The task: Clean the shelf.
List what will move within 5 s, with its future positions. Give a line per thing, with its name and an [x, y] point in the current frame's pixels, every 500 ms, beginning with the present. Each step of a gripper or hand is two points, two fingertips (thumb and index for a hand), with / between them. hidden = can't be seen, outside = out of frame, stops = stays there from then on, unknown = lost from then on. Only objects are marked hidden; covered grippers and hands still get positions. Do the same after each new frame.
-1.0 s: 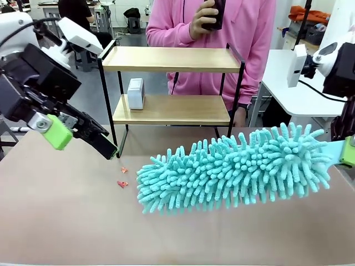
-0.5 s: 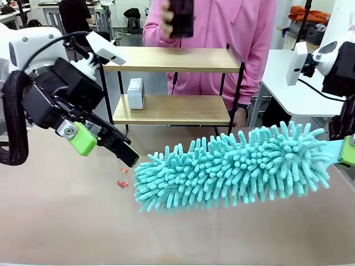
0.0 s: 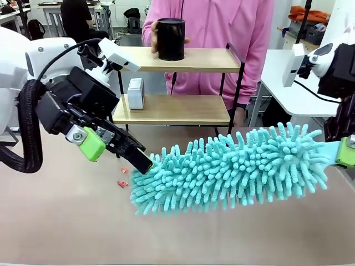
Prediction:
turquoise microfiber duster: [246, 169] [247, 179] [245, 180] [243, 181] [244, 182] [244, 183] [244, 183] [238, 180] [204, 162] [158, 145] [135, 135]
hand on the left: [189, 40]/[157, 23] [182, 83]/[177, 91] outside outside outside outside outside outside outside outside outside
robot's left gripper: [101, 156]/[150, 168] [142, 167]/[174, 172] [166, 185]/[188, 186] [169, 207]/[193, 204] [183, 217]/[188, 215] [188, 218]/[190, 218] [188, 221]/[191, 220] [185, 219]/[188, 217] [145, 212]/[149, 210] [107, 197]/[112, 196] [91, 173]/[95, 172]
robot's right gripper: [338, 166]/[343, 164] [338, 172]/[343, 170] [339, 171]/[345, 169] [337, 171]/[343, 169] [336, 171]/[342, 169] [337, 171]/[342, 169] [327, 172]/outside [324, 163]/outside [331, 110]/outside [311, 95]/[329, 56] [316, 91]/[340, 48]

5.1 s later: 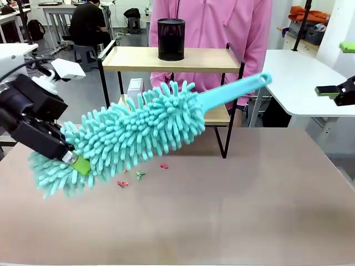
turquoise microfiber duster: [132, 133] [70, 60] [30, 66] [30, 88] [29, 85] [29, 84] [32, 80] [59, 52] [114, 18] [149, 21] [152, 23]
hand on the left: outside [163, 115]/[160, 125] [156, 111]/[152, 120] [104, 76]/[102, 88] [61, 50]/[57, 57] [67, 57]/[57, 54] [70, 53]/[59, 51] [90, 46]/[80, 46] [132, 50]/[126, 55] [161, 68]/[161, 75] [167, 70]/[168, 76]
hand on the right: [232, 129]/[235, 137] [232, 129]/[235, 137] [232, 130]/[235, 137] [231, 129]/[234, 137] [230, 128]/[233, 135] [229, 127]/[232, 135] [229, 127]/[232, 135] [228, 127]/[232, 135] [226, 124]/[229, 131] outside outside
robot's left gripper: [91, 171]/[96, 171] [55, 79]/[60, 81] [13, 82]/[15, 86] [31, 101]/[32, 105] [27, 96]/[28, 101] [28, 96]/[29, 101] [20, 86]/[27, 110] [11, 80]/[21, 107] [5, 76]/[22, 108] [69, 100]/[77, 130] [66, 96]/[74, 127]
robot's right gripper: [316, 90]/[340, 48] [316, 90]/[340, 48] [316, 90]/[340, 48] [316, 91]/[340, 48] [316, 91]/[340, 48] [316, 91]/[340, 48] [316, 91]/[340, 48] [316, 91]/[340, 48] [314, 93]/[335, 52] [241, 143]/[248, 111] [243, 141]/[250, 110]

